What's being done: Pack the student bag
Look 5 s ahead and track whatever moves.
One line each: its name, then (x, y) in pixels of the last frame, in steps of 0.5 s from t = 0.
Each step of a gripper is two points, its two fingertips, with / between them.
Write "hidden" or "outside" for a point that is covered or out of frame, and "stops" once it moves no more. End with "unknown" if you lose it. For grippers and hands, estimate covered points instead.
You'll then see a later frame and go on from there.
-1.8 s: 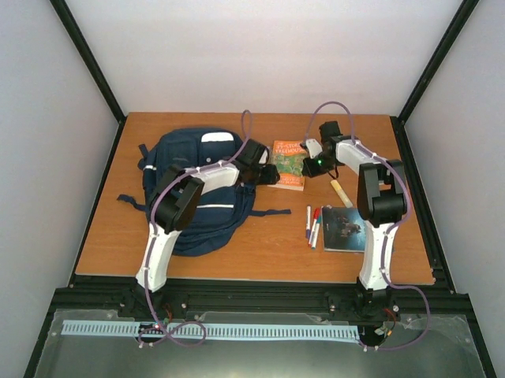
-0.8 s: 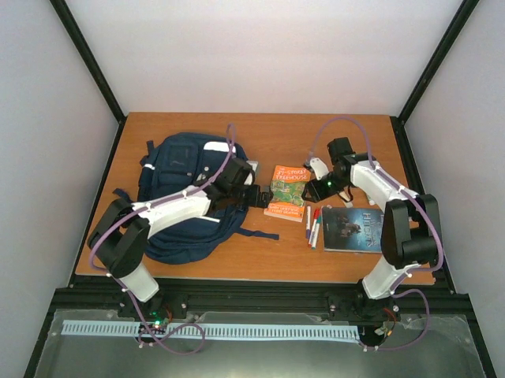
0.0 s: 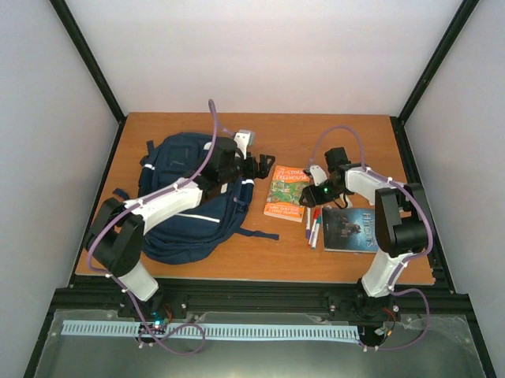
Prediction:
orange paperback book: (287, 194) (286, 192) (285, 191) (285, 190) (287, 190) (289, 189) (291, 188) (292, 190) (292, 191) (296, 187) (297, 186)
robot's left gripper: (251, 155)/(275, 160) (262, 164)/(286, 177) (234, 161)/(259, 162) (258, 189)/(273, 186) (260, 198)/(275, 194) (266, 196)/(280, 191) (273, 192)/(285, 185) (270, 199)/(284, 193) (265, 203)/(282, 196) (277, 195)/(291, 187) (278, 195)/(292, 187)
robot's right gripper: (300, 203)/(311, 199) (296, 195)/(305, 193) (297, 182)/(307, 179) (298, 186)/(306, 184) (300, 191)/(304, 190) (301, 190)/(303, 189) (304, 187)/(308, 187) (301, 186)/(307, 185) (298, 189)/(302, 188) (300, 186)/(305, 185) (308, 185)/(313, 185)

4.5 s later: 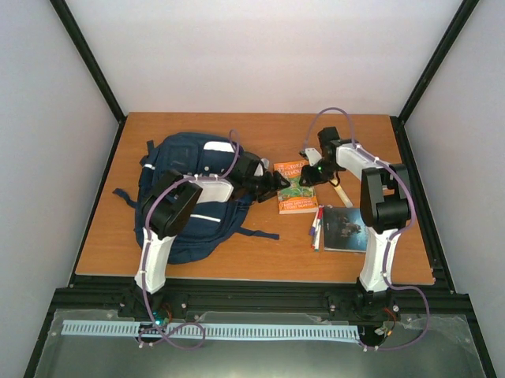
orange paperback book: (296, 187) (297, 186) (297, 186) (297, 185) (297, 186) (294, 186) (274, 159) (258, 173) (263, 171) (269, 168) (270, 167)
robot's left gripper: (277, 195)/(291, 186) (278, 195)/(291, 187) (274, 197)/(289, 190) (284, 191)/(297, 183) (286, 197)/(294, 192) (283, 196)/(287, 193) (264, 172)/(268, 172) (242, 185)/(247, 186) (250, 183)/(253, 184) (256, 180)/(258, 181) (256, 178)/(259, 180)
robot's right gripper: (300, 186)/(305, 185) (308, 186)/(314, 185) (311, 189)/(312, 189) (311, 189)/(313, 189) (311, 189)/(313, 189) (307, 191)/(313, 191) (312, 175)/(322, 173) (313, 160)/(331, 146) (301, 169)/(308, 160) (285, 175)/(286, 164) (283, 174)/(278, 166)

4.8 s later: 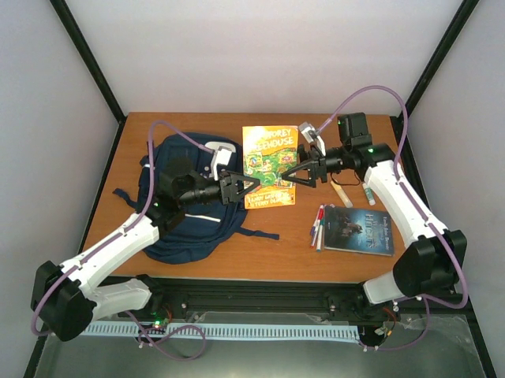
orange paperback book: (269, 167) (271, 168) (271, 169) (271, 169) (274, 170) (292, 169) (298, 170) (300, 171) (303, 169) (309, 166) (319, 162)
navy blue backpack: (195, 197) (195, 197) (195, 197) (195, 197) (195, 197) (195, 197) (195, 197) (195, 197) (197, 194) (211, 185) (235, 171)
robot's left gripper: (256, 180)/(258, 181) (256, 180)/(259, 181) (256, 180)/(259, 181) (256, 180)/(259, 181) (245, 174)/(257, 176) (218, 161)/(243, 165) (207, 194)/(227, 202) (207, 208)/(224, 218) (212, 217)/(219, 223) (240, 198)/(242, 199) (259, 178)/(273, 189)
robot's right gripper: (282, 176)/(278, 164) (281, 174)/(278, 169) (280, 176)/(280, 170) (281, 176)/(282, 170) (283, 174)/(283, 172) (300, 176)/(302, 173) (308, 177)/(310, 174) (308, 177)/(310, 174) (308, 177)/(311, 174) (317, 172)/(321, 170) (325, 168)/(329, 167)

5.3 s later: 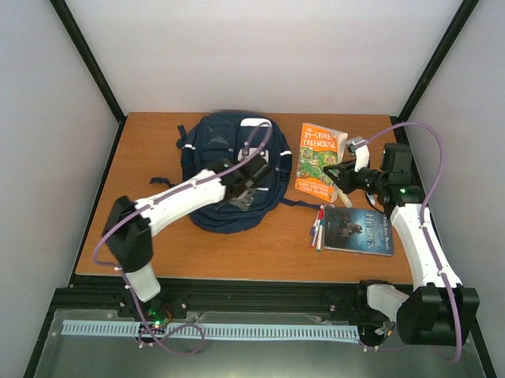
orange paperback book: (320, 162) (319, 162) (320, 162) (322, 161) (324, 161) (326, 161) (326, 160) (327, 160) (332, 159) (322, 169) (304, 207)
robot's left gripper: (223, 186)/(242, 198) (206, 217)/(221, 223) (244, 231)/(256, 236) (245, 211)/(258, 221) (254, 208)/(266, 224) (256, 208)/(263, 219) (257, 211)/(263, 221) (257, 210)/(261, 217) (259, 204)/(259, 205) (252, 178)/(253, 179) (251, 172)/(253, 173)
robot's right gripper: (326, 168)/(329, 167) (325, 168)/(328, 167) (327, 168)/(331, 166) (328, 167)/(331, 166) (330, 167)/(334, 165) (332, 166)/(336, 165) (332, 166)/(336, 165) (333, 166)/(336, 165) (337, 165)/(340, 164) (328, 169)/(331, 171) (310, 215)/(312, 217)

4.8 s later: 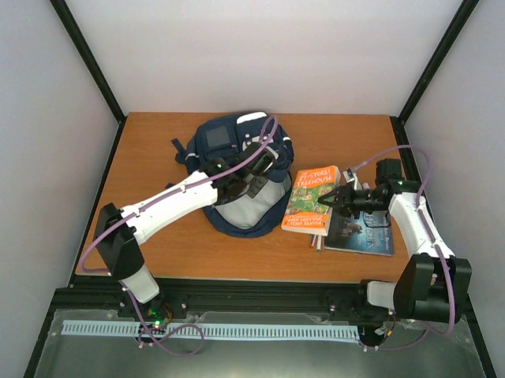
orange paperback book: (311, 200) (291, 221) (273, 221) (268, 224) (266, 224) (259, 216) (255, 208) (252, 202) (248, 204) (245, 205) (243, 204)
navy blue backpack: (241, 174) (241, 174) (241, 175) (241, 176) (240, 176) (240, 179) (237, 179) (235, 178) (234, 181) stops
robot's left gripper: (251, 172)/(252, 173) (252, 172)/(253, 172) (251, 171)/(252, 171) (247, 169)/(248, 170) (239, 165)/(240, 166) (244, 168)/(245, 169) (244, 170)/(246, 171) (244, 171)/(245, 172) (237, 170)/(238, 171) (230, 168)/(231, 169) (230, 169)/(231, 169)
robot's right gripper: (319, 200)/(321, 203) (299, 221)/(301, 224) (280, 220)/(282, 221) (274, 221)/(276, 223) (272, 224)/(274, 225) (264, 212)/(265, 213) (257, 199)/(260, 201) (263, 197)/(272, 198) (267, 226)/(271, 218) (260, 234)/(261, 221) (258, 230)/(257, 215)

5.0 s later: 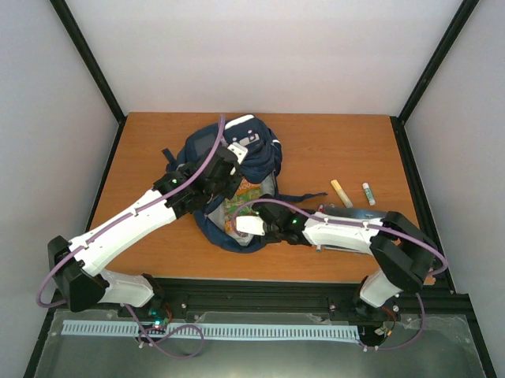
orange paperback book: (243, 204) (241, 190) (239, 183) (238, 178) hidden hidden (238, 168) hidden hidden hidden hidden
robot's left gripper: (230, 169)/(231, 169) (232, 170)/(233, 171) (232, 170)/(234, 171) (233, 171)/(234, 172) (232, 170)/(233, 171) (231, 169)/(232, 170) (236, 174)/(238, 175) (234, 215)/(246, 221) (261, 193)/(286, 205) (297, 167)/(321, 178) (313, 182)/(335, 198)
robot's right gripper: (258, 230)/(257, 215) (250, 214)/(248, 200) (248, 214)/(246, 201) (243, 213)/(241, 203) (236, 195)/(235, 189) (246, 218)/(246, 206) (281, 226)/(284, 214) (334, 211)/(343, 202) (367, 227)/(380, 221) (379, 244)/(392, 239) (379, 252)/(392, 248)

